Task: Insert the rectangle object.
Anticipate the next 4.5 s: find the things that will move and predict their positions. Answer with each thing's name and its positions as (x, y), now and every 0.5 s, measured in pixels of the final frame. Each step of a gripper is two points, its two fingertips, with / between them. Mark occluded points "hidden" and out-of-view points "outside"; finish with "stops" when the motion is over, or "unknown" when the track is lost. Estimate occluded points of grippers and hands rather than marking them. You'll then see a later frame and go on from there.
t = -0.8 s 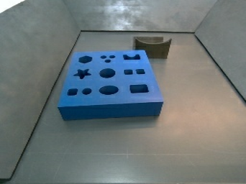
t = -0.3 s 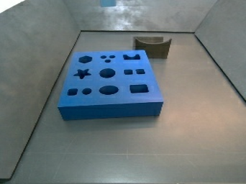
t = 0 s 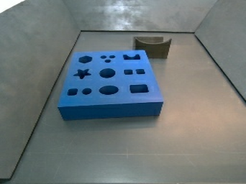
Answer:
light blue rectangular peg: hidden (111, 3) (116, 18) (129, 32) (140, 45) (142, 51) (144, 57) (143, 64) (141, 76) (139, 87)
gripper: outside outside (130, 11)/(110, 6) (139, 33)/(124, 26) (150, 49)/(137, 41) (151, 59)/(143, 50) (148, 64)/(144, 55) (146, 71)/(143, 61) (144, 80)/(141, 70) (141, 95)/(139, 85)

